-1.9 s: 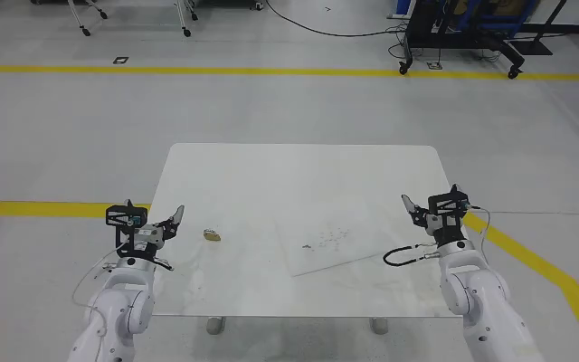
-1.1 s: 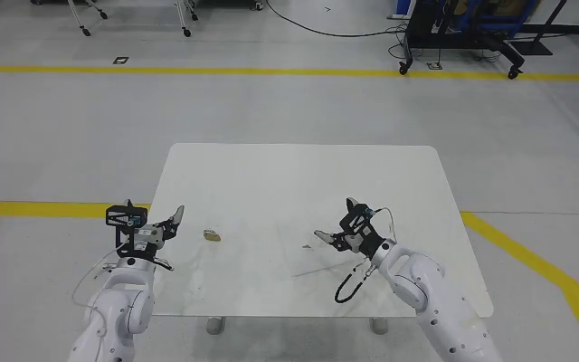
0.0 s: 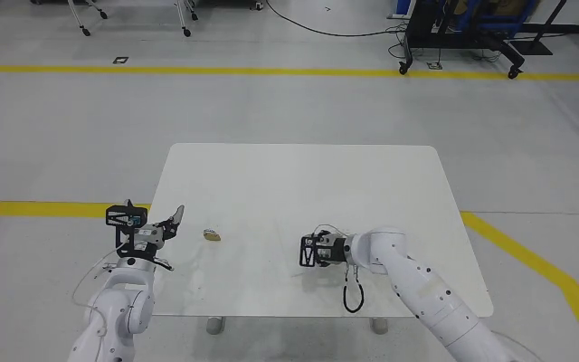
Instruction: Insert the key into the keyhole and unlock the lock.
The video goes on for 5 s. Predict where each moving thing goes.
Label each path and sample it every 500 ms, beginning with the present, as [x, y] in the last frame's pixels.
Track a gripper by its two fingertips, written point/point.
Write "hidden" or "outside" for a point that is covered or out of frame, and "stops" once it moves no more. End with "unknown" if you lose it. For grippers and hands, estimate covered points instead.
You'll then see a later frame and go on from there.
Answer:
small silver key: hidden hidden hidden hidden hidden hidden hidden hidden hidden [306, 220] [312, 209]
robot's left gripper: [130, 202]/[188, 208] [130, 202]/[188, 208] [130, 202]/[188, 208] [130, 202]/[188, 208] [201, 180]/[246, 208] [244, 189]/[279, 223] [257, 200]/[290, 232] [254, 200]/[287, 230] [234, 172]/[274, 196] [208, 169]/[249, 188] [208, 169]/[249, 188]
robot's right gripper: [304, 258]/[306, 239] [302, 248]/[302, 248] [299, 235]/[299, 234] [300, 233]/[300, 233] [300, 233]/[300, 233] [300, 233]/[300, 233] [300, 233]/[300, 233] [300, 233]/[300, 233] [300, 233]/[300, 233] [301, 222]/[301, 222] [314, 200]/[314, 200]

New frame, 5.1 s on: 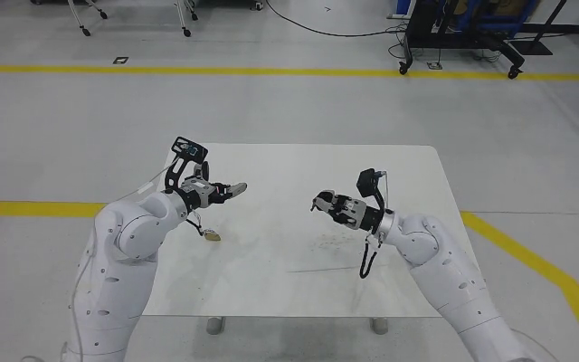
small silver key: [313, 206] [317, 197] [307, 190] [301, 189] [301, 187] [300, 185] [299, 181] [300, 190] [302, 202] [304, 215] [306, 220]
robot's left gripper: [208, 169]/[249, 188] [264, 185]/[266, 183] [291, 186]/[290, 184] [302, 186]/[302, 186] [300, 184]/[300, 184] [302, 185]/[302, 185] [298, 183]/[298, 183] [293, 176]/[293, 175] [298, 208]/[298, 208] [305, 217]/[305, 217] [305, 218]/[305, 218]
robot's right gripper: [314, 200]/[314, 200] [322, 188]/[322, 188] [314, 180]/[314, 180] [302, 184]/[302, 184] [307, 178]/[307, 178] [303, 179]/[303, 179] [303, 181]/[302, 181] [311, 180]/[310, 185] [319, 202]/[321, 204] [307, 215]/[307, 217] [306, 220]/[306, 221]

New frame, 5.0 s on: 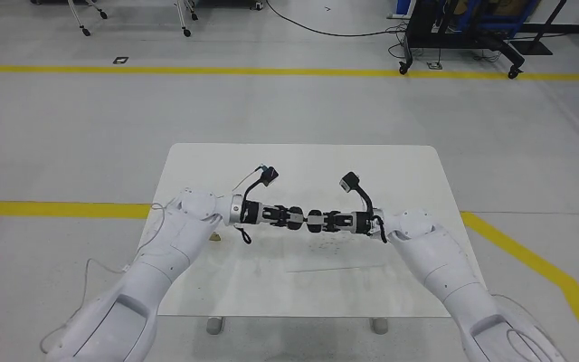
small silver key: [306, 220] [306, 224] [316, 213] [318, 210] [318, 210] [318, 210] [318, 210] [318, 210] [318, 210] [318, 210] [319, 205]
brass padlock: [212, 235] [212, 235] [212, 235] [212, 235] [212, 235] [212, 235] [212, 235] [212, 235] [212, 236] [212, 238] [224, 231]
robot's left gripper: [305, 218]/[305, 218] [305, 220]/[305, 220] [291, 212]/[301, 211] [283, 192]/[306, 198] [223, 176]/[242, 204] [207, 179]/[228, 223] [205, 210]/[204, 263] [208, 225]/[206, 253] [212, 228]/[209, 247] [213, 237]/[213, 237] [225, 216]/[225, 217]
robot's right gripper: [306, 220]/[306, 221] [305, 226]/[305, 226] [320, 211]/[320, 211] stops

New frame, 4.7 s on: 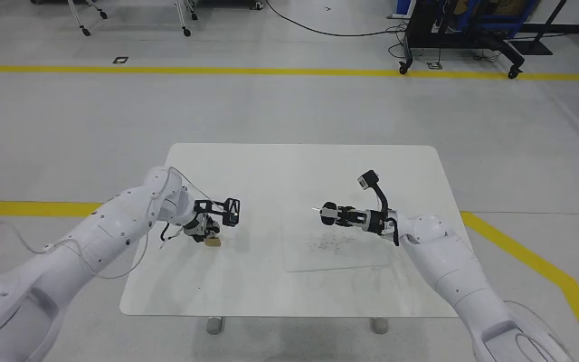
small silver key: [318, 210] [319, 202] [319, 194] [324, 187] [335, 181] [346, 176] [344, 183] [334, 198] [326, 210] stops
brass padlock: [213, 240] [232, 226] [252, 212] [269, 202] [283, 197] [297, 192] [306, 192] [311, 195] [316, 197] stops
robot's left gripper: [214, 237]/[214, 237] [241, 194]/[241, 194] [267, 197]/[267, 197] [274, 179]/[274, 179] [279, 182]/[279, 182] [302, 183]/[302, 183] [308, 183]/[308, 183] [318, 212]/[318, 212] [321, 195]/[321, 194] stops
robot's right gripper: [320, 212]/[320, 212] [320, 212]/[320, 212] [320, 212]/[320, 212] [324, 175]/[324, 175] [325, 171]/[325, 171] [349, 175]/[349, 175] [349, 176]/[349, 176] [322, 196]/[322, 196] [328, 211]/[328, 211] [336, 203]/[336, 203] [332, 210]/[332, 210]

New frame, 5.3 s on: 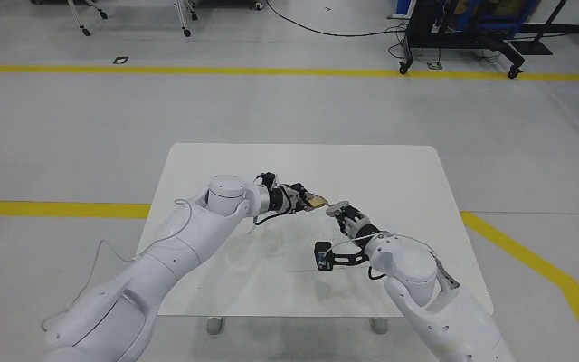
robot's right gripper: [332, 207]/[332, 206] [330, 207]/[330, 207] [331, 209]/[331, 208] [328, 211]/[327, 211] [321, 219]/[321, 219] [329, 221]/[329, 220] [324, 221]/[324, 221] [325, 218]/[325, 218] stops

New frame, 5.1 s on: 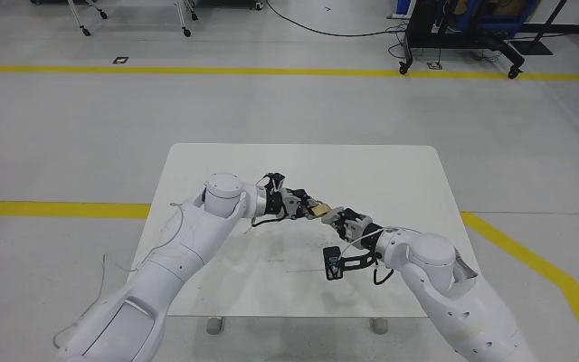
small silver key: [326, 214] [325, 212] [325, 210] [326, 213] [322, 207] [326, 199] stops
brass padlock: [319, 208] [318, 204] [317, 200] [320, 203] [318, 196] [320, 190] stops
robot's left gripper: [323, 205]/[323, 205] [321, 201]/[321, 201] [319, 195]/[319, 195] [323, 195]/[323, 195] [320, 187]/[320, 187] [324, 184]/[324, 183] [323, 183]/[323, 182] [323, 183]/[323, 183] [322, 179]/[322, 178] [318, 177]/[319, 177] [323, 193]/[323, 193]
robot's right gripper: [325, 216]/[325, 215] [327, 225]/[326, 207] [331, 226]/[331, 225] [327, 222]/[327, 222] [325, 209]/[325, 205] [325, 224]/[339, 191] [326, 203]/[330, 194] [329, 196]/[329, 195] [328, 202]/[328, 202] [328, 204]/[329, 202] [367, 200]/[405, 155]

